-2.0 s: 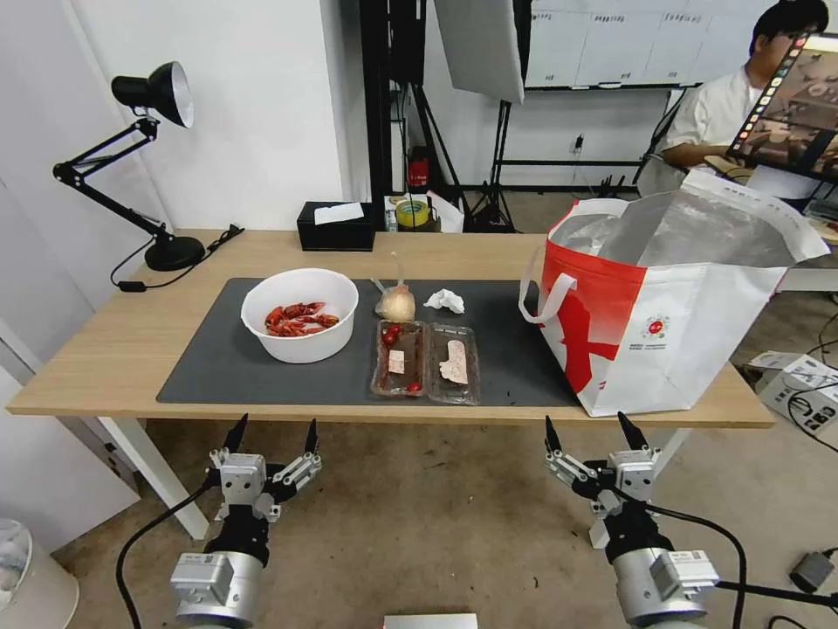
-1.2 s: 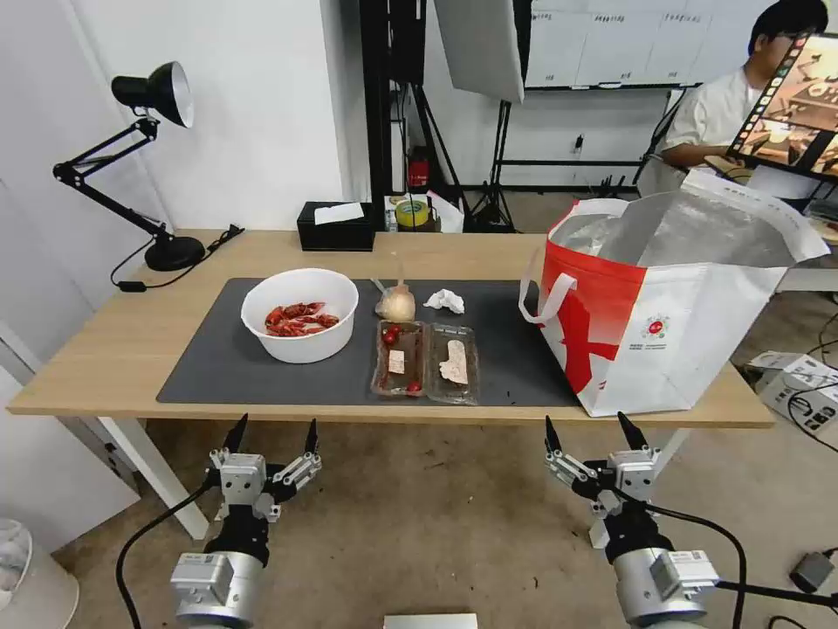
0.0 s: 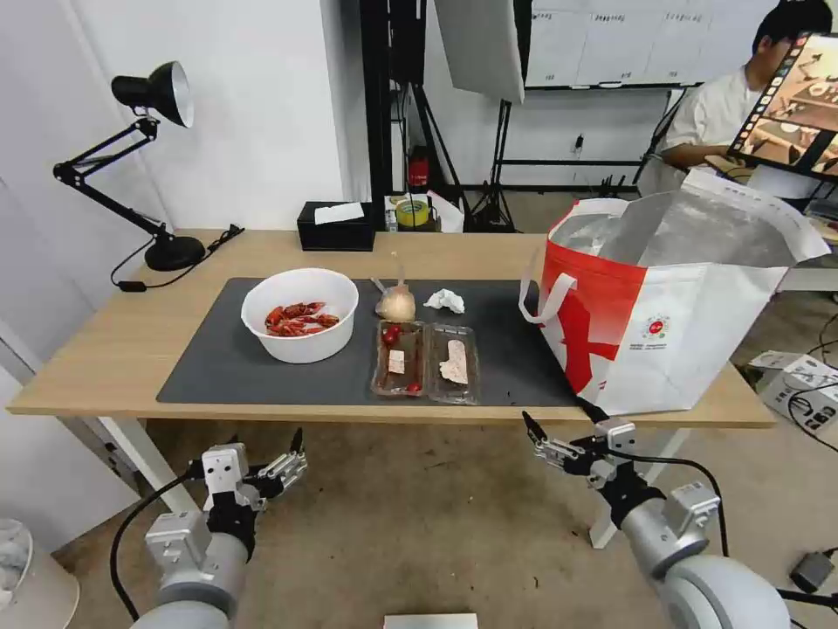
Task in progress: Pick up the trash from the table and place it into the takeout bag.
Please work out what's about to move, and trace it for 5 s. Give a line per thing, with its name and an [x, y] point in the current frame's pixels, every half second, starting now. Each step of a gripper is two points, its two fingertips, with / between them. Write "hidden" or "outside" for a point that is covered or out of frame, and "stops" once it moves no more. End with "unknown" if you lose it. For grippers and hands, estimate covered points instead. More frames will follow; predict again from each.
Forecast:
robot's left gripper: [235, 440]/[302, 431] [228, 433]/[295, 423] [217, 447]/[286, 437] [214, 463]/[283, 453] [215, 465]/[284, 456] stops
robot's right gripper: [581, 402]/[526, 416] [514, 395]/[486, 368] [464, 410]/[450, 365] [452, 412]/[440, 365] [440, 413]/[430, 365] [431, 410]/[421, 362] [426, 407]/[417, 359] [427, 405]/[418, 357] [435, 404]/[427, 357] [446, 399]/[435, 354] [462, 376]/[441, 337]

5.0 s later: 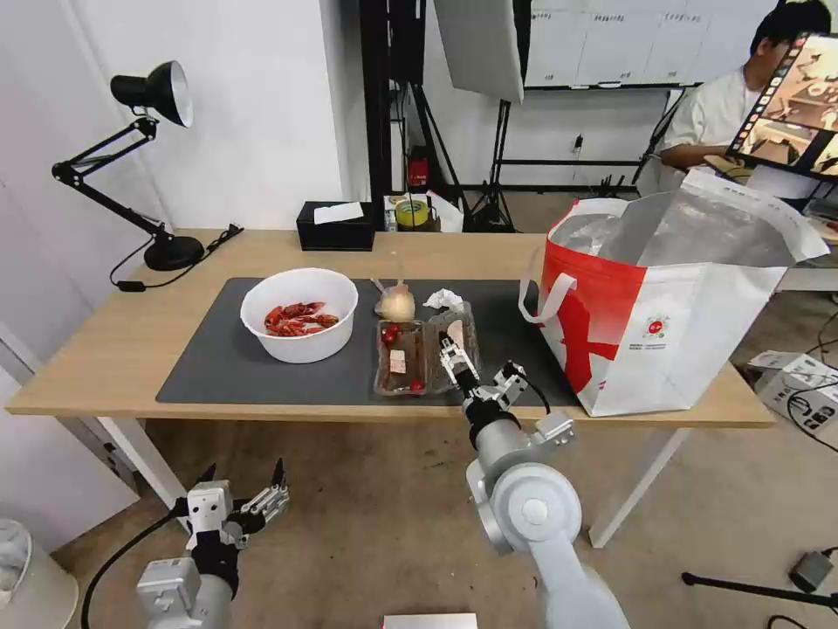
clear plastic clamshell box: [426, 354] [412, 353] [400, 356] stops
robot's left gripper: [212, 470]/[282, 461] [208, 468]/[278, 459] [202, 469]/[273, 459] [201, 460]/[273, 452] [201, 448]/[272, 441] [236, 425]/[300, 418] [279, 383]/[327, 369] [305, 380]/[341, 359] [329, 374]/[363, 353] [344, 374]/[377, 354] [354, 376]/[387, 357]
robot's right gripper: [462, 376]/[441, 337] [454, 345]/[429, 308] [390, 361]/[365, 320] [414, 311]/[372, 301] [400, 285]/[382, 294] [403, 312]/[403, 312] [406, 320]/[406, 320] [406, 325]/[406, 325] [406, 319]/[405, 319] stops

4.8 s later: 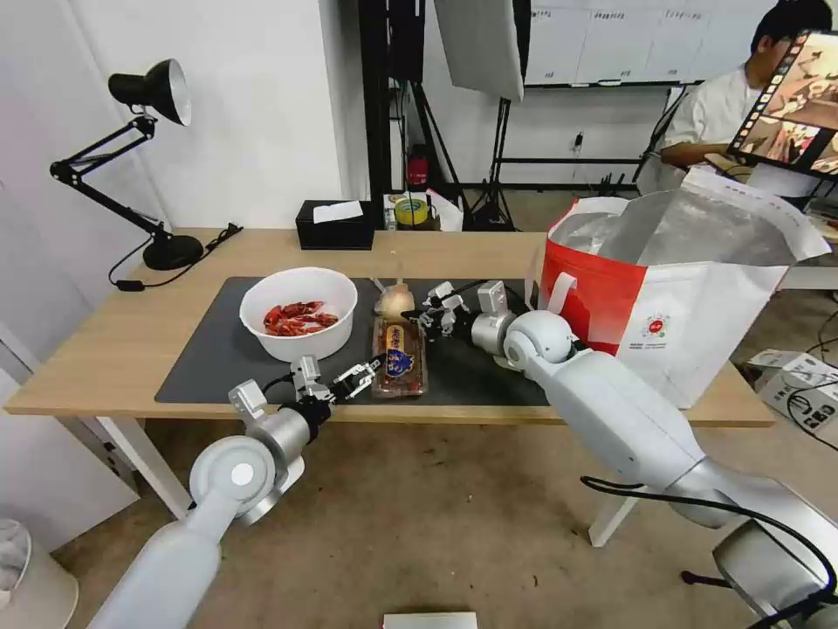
clear plastic clamshell box: [399, 356] [399, 356] [399, 356] [399, 356] [399, 356] [403, 356] [410, 355] [408, 353] [399, 344] [393, 322] [421, 269]
robot's left gripper: [353, 375]/[386, 356] [355, 377]/[388, 357] [359, 376]/[393, 357] [368, 371]/[401, 352] [372, 374]/[405, 355] [381, 370]/[407, 356] [393, 367]/[400, 363] [396, 366]/[396, 366] [389, 362]/[389, 362] [374, 335]/[375, 335] [401, 282]/[401, 282]
robot's right gripper: [404, 315]/[404, 315] [402, 316]/[402, 316] [401, 316]/[401, 317] [402, 317]/[402, 317] [402, 316]/[402, 316] [403, 315]/[403, 315] [406, 316]/[405, 316] [406, 310]/[406, 310] [443, 301]/[443, 301] [504, 364]/[490, 368] [539, 396]/[494, 407]

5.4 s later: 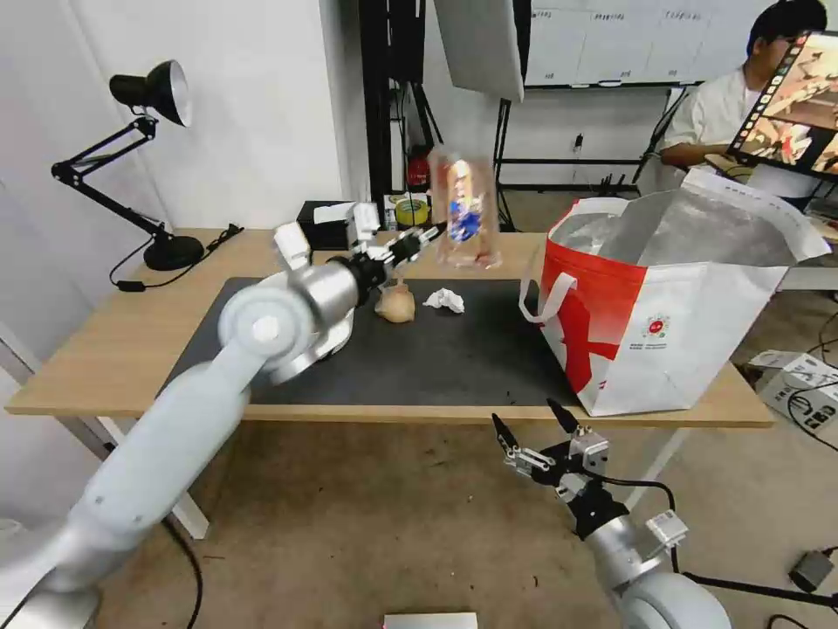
clear plastic clamshell box: [465, 208] [566, 160] hidden hidden hidden hidden hidden hidden hidden hidden hidden
robot's left gripper: [445, 226]/[445, 226] [552, 177]/[552, 177] [603, 194]/[604, 194] [624, 227]/[639, 227] [587, 213]/[636, 209] [465, 223]/[520, 236] [349, 278]/[398, 296] [244, 332]/[300, 348] [170, 404]/[232, 408] [176, 410]/[237, 414] [180, 416]/[241, 420]
robot's right gripper: [548, 403]/[495, 418] [541, 415]/[488, 431] [538, 420]/[485, 436] [540, 419]/[487, 435] [538, 419]/[485, 435] [545, 410]/[491, 426] [555, 396]/[499, 411] [595, 392]/[533, 398] [613, 409]/[550, 413] [601, 417]/[540, 424] [546, 382]/[490, 399]

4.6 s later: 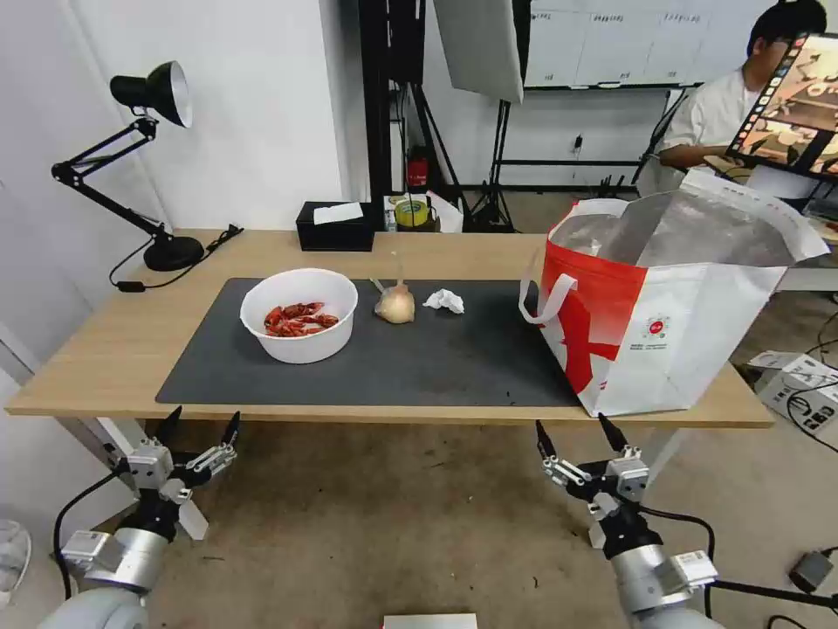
crumpled white tissue: [444, 301] [444, 301] [444, 301] [444, 301] [444, 301] [444, 301] [444, 301] [444, 301] [446, 300] [449, 298] [452, 286]
robot's left gripper: [178, 411]/[238, 415] [180, 415]/[241, 419] [178, 413]/[239, 417] [180, 417]/[241, 420] [186, 422]/[245, 426] [199, 417]/[258, 422] [203, 415]/[262, 421] [205, 417]/[263, 423] [210, 419]/[268, 425] stops
robot's right gripper: [600, 417]/[539, 425] [535, 363]/[480, 384] [492, 321]/[441, 342] [466, 294]/[417, 301] [468, 285]/[422, 286] [473, 288]/[429, 286] [474, 291]/[430, 291] [472, 297]/[429, 298] [462, 305]/[440, 305] [450, 308]/[450, 308] [455, 301]/[455, 301]

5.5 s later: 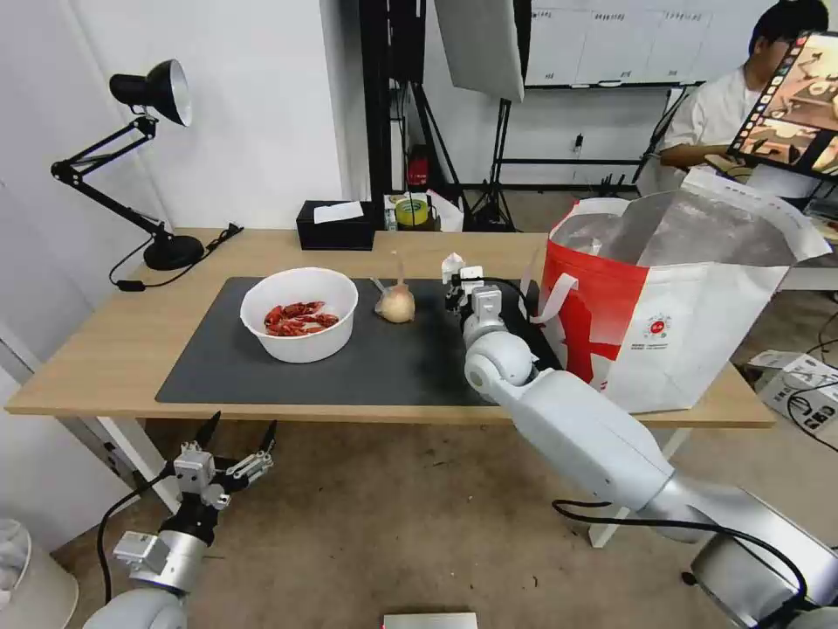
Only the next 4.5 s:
crumpled white tissue: [454, 267] [452, 250] [474, 204] [640, 161] [635, 188] hidden hidden hidden hidden hidden
robot's right gripper: [458, 276]/[458, 276] [451, 259]/[451, 259] [476, 219]/[475, 219] [637, 175]/[637, 175] [658, 213]/[640, 210] [679, 217]/[621, 208] [647, 210]/[578, 202] [551, 255]/[493, 278] [563, 353]/[506, 378] [557, 421]/[502, 444]

